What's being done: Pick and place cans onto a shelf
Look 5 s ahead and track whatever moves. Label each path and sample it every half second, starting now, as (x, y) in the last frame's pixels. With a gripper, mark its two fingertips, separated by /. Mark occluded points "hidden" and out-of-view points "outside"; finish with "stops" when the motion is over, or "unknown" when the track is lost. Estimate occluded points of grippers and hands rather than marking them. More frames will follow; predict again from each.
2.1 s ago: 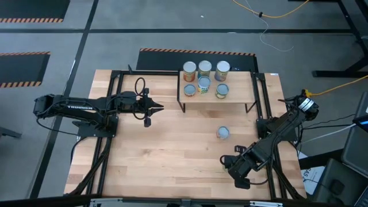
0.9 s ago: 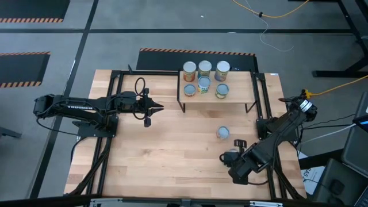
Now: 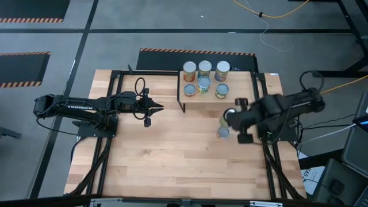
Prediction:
tall green-label can: (228, 118) (236, 95) (240, 80) (241, 74) stops
robot's right gripper: (233, 124)/(233, 124) (243, 100)/(243, 100) (246, 82)/(246, 82) (245, 76)/(245, 76) (244, 76)/(244, 75) (243, 76)/(244, 75) (243, 75)/(243, 74) (242, 74)/(242, 73) (241, 70)/(242, 69) (235, 91)/(235, 90) (233, 129)/(233, 128)

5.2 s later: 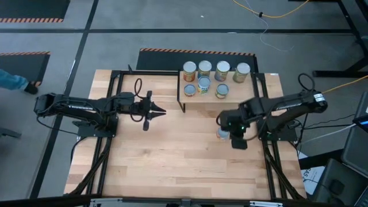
short orange-and-white can: (223, 133) (223, 133) hidden (223, 133) (223, 133) (223, 133) (223, 132) (225, 128) (230, 119) (239, 103) (243, 93)
robot's left gripper: (166, 111)/(166, 113) (174, 126)/(174, 128) (179, 131)/(179, 133) (179, 131)/(179, 133) (179, 131)/(179, 133) (179, 131)/(179, 133) (170, 121)/(170, 123) (157, 120)/(157, 122) (149, 120)/(148, 122) (143, 117)/(143, 119) (144, 117)/(144, 119)
robot's right gripper: (231, 138)/(231, 138) (229, 141)/(228, 140) (223, 140)/(223, 139) (223, 138)/(223, 138) (223, 139)/(223, 134) (225, 139)/(225, 136) (223, 137)/(223, 137) (225, 132)/(225, 132) (232, 123)/(232, 123) (243, 108)/(243, 108) (246, 96)/(246, 96)

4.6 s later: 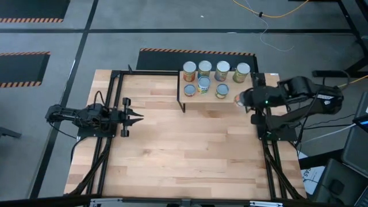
short orange-and-white can: (240, 100) (244, 91) (240, 94) stops
robot's right gripper: (244, 106)/(244, 105) (246, 96)/(246, 96) (242, 98)/(242, 98) (242, 96)/(242, 96) (241, 96)/(241, 95) (241, 97)/(241, 94) (241, 97)/(240, 93) (238, 90)/(238, 87) (233, 108)/(232, 104) (228, 117)/(227, 113) (238, 112)/(238, 108)

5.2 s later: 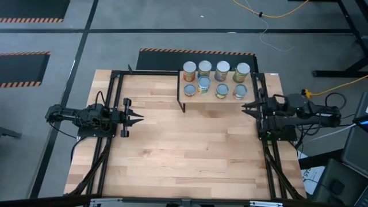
robot's right gripper: (241, 111)/(241, 107) (242, 109)/(242, 105) (239, 111)/(239, 107) (234, 113)/(234, 110) (231, 112)/(232, 108) (232, 106)/(233, 103) (230, 112)/(231, 109) stops

